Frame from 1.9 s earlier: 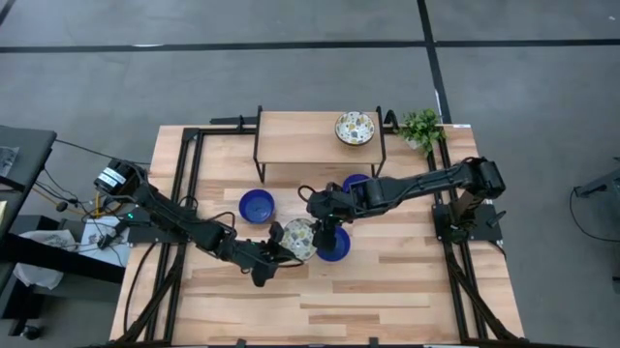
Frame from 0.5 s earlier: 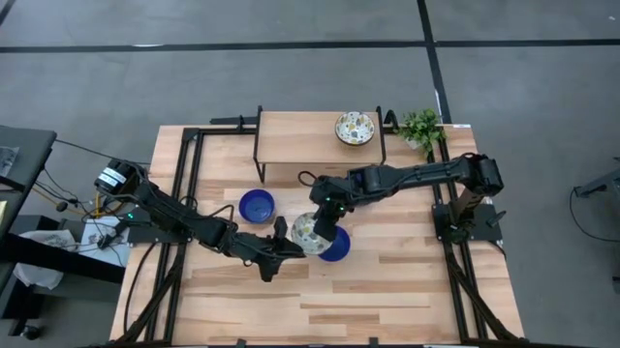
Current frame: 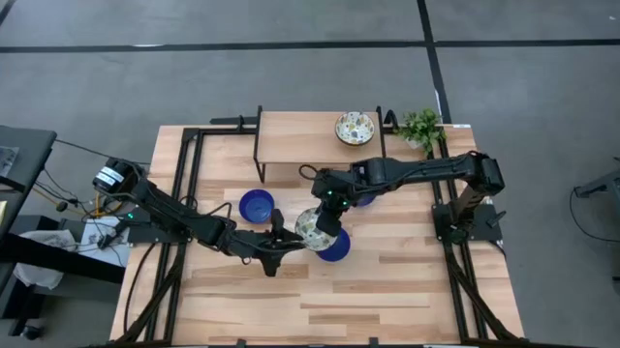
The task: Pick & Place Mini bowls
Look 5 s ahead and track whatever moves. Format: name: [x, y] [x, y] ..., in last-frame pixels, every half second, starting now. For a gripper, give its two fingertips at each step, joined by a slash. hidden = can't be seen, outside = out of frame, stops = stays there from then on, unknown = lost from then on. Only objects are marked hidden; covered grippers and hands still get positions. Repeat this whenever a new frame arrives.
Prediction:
floral patterned bowl: [317, 229] [330, 189] [342, 149] [353, 118] [354, 121] stops
robot's left gripper: [304, 239]/[303, 243] [287, 224]/[287, 230] [275, 219]/[275, 224] stops
robot's right gripper: [321, 214]/[321, 214] [337, 186]/[337, 186] [363, 127]/[363, 127] [366, 110]/[366, 110] [369, 114]/[369, 114] [369, 116]/[369, 116] [369, 117]/[370, 117] [367, 119]/[370, 118] [369, 114]/[374, 112] [402, 81]/[408, 78] [394, 84]/[398, 81]

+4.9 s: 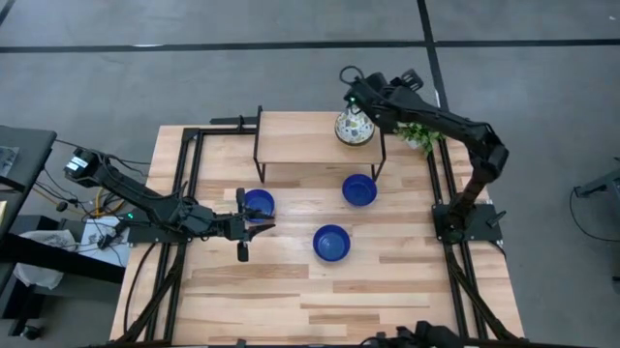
robot's left gripper: [276, 219]/[276, 225] [276, 219]/[276, 225] [273, 209]/[275, 214] [261, 217]/[262, 222] [254, 210]/[255, 215] [252, 217]/[253, 227] [249, 216]/[250, 225] [250, 216]/[251, 226] [252, 214]/[253, 223] [252, 214]/[252, 224] [252, 223]/[252, 223]
robot's right gripper: [395, 83]/[399, 80] [395, 85]/[399, 81] [403, 94]/[409, 91] [374, 171]/[378, 166] [363, 235]/[365, 229] [356, 239]/[358, 232] stops

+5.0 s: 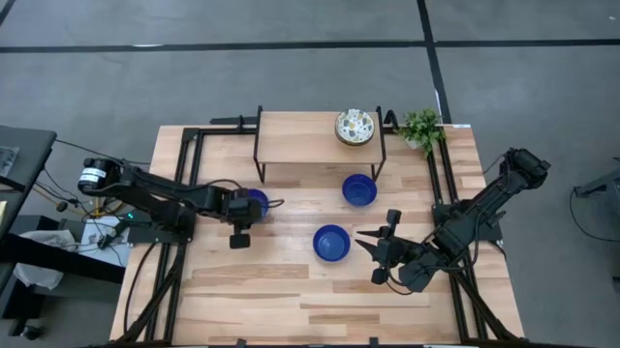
blue bowl: [252, 206] [262, 217] [273, 223] [286, 214] [291, 182] [286, 139] [284, 128] stops
robot's left gripper: [252, 223]/[252, 223] [255, 238]/[255, 238] [268, 243]/[268, 243] [275, 243]/[275, 243] [288, 201]/[288, 201] [287, 149]/[287, 150] [286, 146]/[286, 148] [286, 143]/[286, 151] [283, 173]/[283, 181] [282, 225]/[280, 234] [281, 228]/[279, 237]
robot's right gripper: [356, 239]/[357, 233] [356, 239]/[357, 233] [356, 239]/[357, 233] [355, 240]/[356, 233] [353, 234]/[354, 228] [348, 218]/[350, 212] [345, 216]/[347, 210] [345, 216]/[347, 210] [345, 217]/[347, 211] [346, 226]/[347, 220] [345, 239]/[346, 233]

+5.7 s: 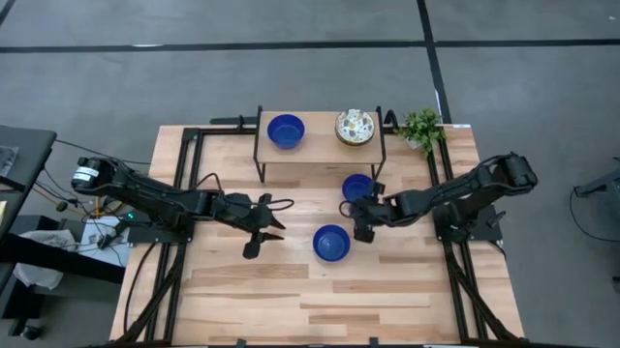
blue bowl: [359, 190] [361, 191] [363, 194] [355, 199] [334, 226] [329, 236] [330, 239] [329, 237] [324, 233] [318, 229] [316, 235]
robot's right gripper: [354, 211]/[355, 206] [358, 207]/[359, 203] [358, 209]/[358, 209] [351, 217]/[351, 217] [335, 245]/[335, 245] [329, 252]/[329, 252] [334, 257]/[334, 257] [333, 256]/[333, 256] [331, 252]/[331, 251] [325, 246]/[325, 246] [324, 254]/[324, 254]

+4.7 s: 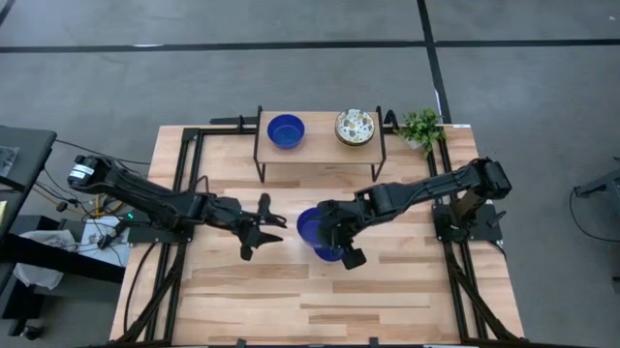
blue bowl: [316, 227] [316, 240] [316, 240] [317, 242] [316, 232] [313, 217] [296, 181] [283, 135] [283, 119] [285, 121] [287, 127]
robot's left gripper: [288, 228]/[283, 239] [300, 232]/[295, 242] [302, 241]/[297, 251] [304, 242]/[302, 248] [301, 249]/[301, 250] [302, 238]/[302, 238] [296, 204]/[296, 204] [290, 157]/[290, 157] [290, 132]/[290, 132] [293, 137]/[293, 137] [293, 135]/[294, 139]
robot's right gripper: [324, 246]/[324, 246] [326, 257]/[326, 257] [325, 257]/[325, 257] [326, 258]/[326, 258] [324, 258]/[322, 256] [327, 249]/[320, 236] [336, 234]/[332, 223] [336, 209]/[335, 198] stops

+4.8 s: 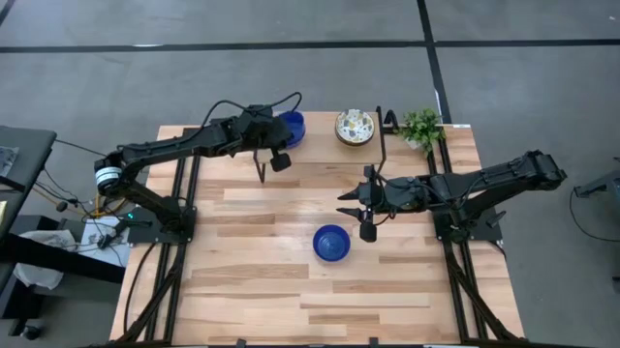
robot's left gripper: [293, 136]/[294, 138] [292, 134]/[294, 140] [292, 143]/[293, 147] [293, 143]/[293, 146] [292, 142]/[293, 146] [284, 137]/[286, 142] [279, 216]/[278, 220] [284, 232]/[284, 237] stops
robot's right gripper: [337, 209]/[337, 200] [337, 210]/[338, 200] [337, 209]/[338, 200] [337, 210]/[338, 200] [337, 210]/[338, 200] [339, 213]/[339, 203] [351, 234]/[350, 225] [339, 227]/[342, 219] [338, 231]/[340, 223] stops

